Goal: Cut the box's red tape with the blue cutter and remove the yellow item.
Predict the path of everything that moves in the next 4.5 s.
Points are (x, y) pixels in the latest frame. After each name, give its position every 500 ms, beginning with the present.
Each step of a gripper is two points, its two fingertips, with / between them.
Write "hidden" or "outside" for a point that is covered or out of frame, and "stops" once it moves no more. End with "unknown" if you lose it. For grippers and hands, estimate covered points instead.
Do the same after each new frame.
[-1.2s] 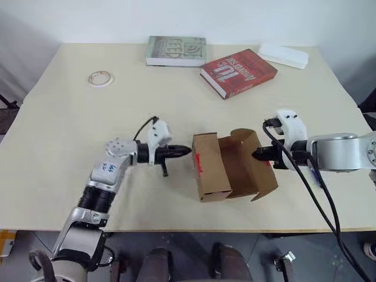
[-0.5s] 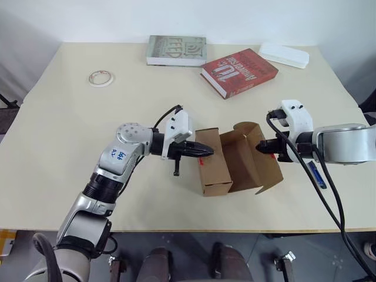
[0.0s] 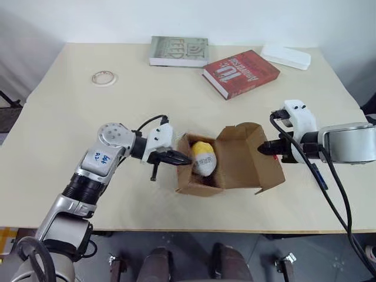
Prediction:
brown cardboard box with red tape: (226, 161) (233, 169) (235, 168) (238, 167) (238, 166) (232, 166) (227, 165) (224, 165) stops
yellow and white egg-shaped item: (204, 159) (213, 162) (213, 163) (215, 164) (215, 159) (214, 131) (213, 104) (194, 88) (133, 114) (107, 123)
left gripper: (192, 162)/(192, 160) (197, 170)/(196, 168) (206, 172)/(208, 161) (218, 175)/(224, 153) (223, 177)/(232, 152) (223, 136)/(226, 119) (224, 95)/(221, 86) (204, 70)/(198, 66) (146, 102)/(136, 96) (124, 112)/(107, 102)
right gripper: (257, 149)/(258, 147) (256, 160)/(257, 158) (268, 169)/(274, 157) (285, 178)/(296, 155) (298, 184)/(314, 154) (299, 181)/(317, 151) (301, 178)/(319, 148) (299, 171)/(316, 140) (296, 159)/(310, 130) (296, 155)/(308, 126)

